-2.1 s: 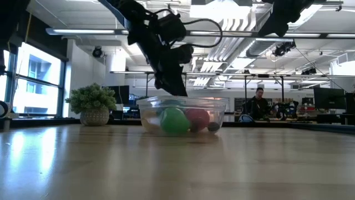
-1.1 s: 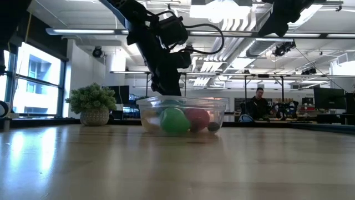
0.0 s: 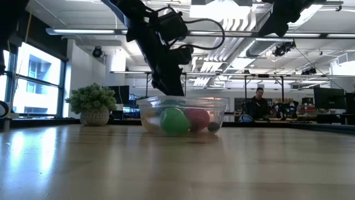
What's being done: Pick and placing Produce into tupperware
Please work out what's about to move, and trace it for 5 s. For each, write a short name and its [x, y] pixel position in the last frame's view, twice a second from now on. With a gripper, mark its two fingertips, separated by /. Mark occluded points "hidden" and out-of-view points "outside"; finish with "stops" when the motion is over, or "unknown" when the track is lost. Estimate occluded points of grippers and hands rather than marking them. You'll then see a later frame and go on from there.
robot's left gripper: [180, 103]/[183, 101] [150, 72]/[155, 66] [72, 46]/[78, 42] outside outside outside outside outside outside outside outside

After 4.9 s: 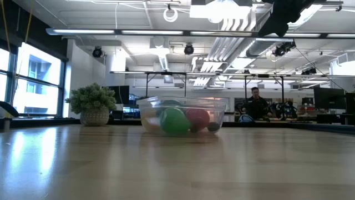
light green lime: hidden hidden hidden hidden hidden [49, 15] [105, 3] [168, 17] [185, 64] [184, 91] [182, 100]
robot's left gripper: outside outside outside outside outside [54, 33]/[66, 21] [107, 3]/outside [172, 23]/[182, 13] [185, 74]/[193, 68] [182, 96]/[191, 94] [180, 102]/[189, 101]

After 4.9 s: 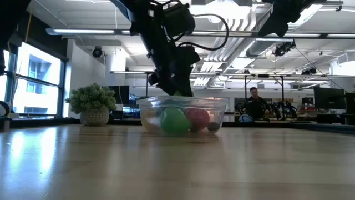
light green lime: [183, 98] [180, 106] hidden hidden hidden hidden hidden hidden hidden hidden hidden
robot's left gripper: [181, 102]/[189, 100] [179, 107]/[188, 106] [175, 107]/[188, 106] [176, 90]/[188, 86] [167, 73]/[175, 64] [147, 53]/[147, 52] [121, 33]/[121, 33] outside [95, 2]/[95, 2] [93, 13]/[93, 12] [96, 28]/[95, 27]

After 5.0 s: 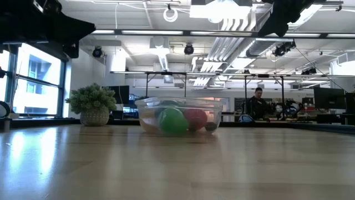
robot's left gripper: [96, 28]/[95, 27] [95, 47]/[95, 46] [94, 50]/[94, 49] stops
robot's right gripper: [259, 36]/[258, 36] [258, 36]/[258, 36] [258, 36]/[258, 36] [235, 1]/[235, 2] outside outside [280, 12]/[280, 12] [270, 50]/[270, 50] [270, 64]/[270, 64] stops

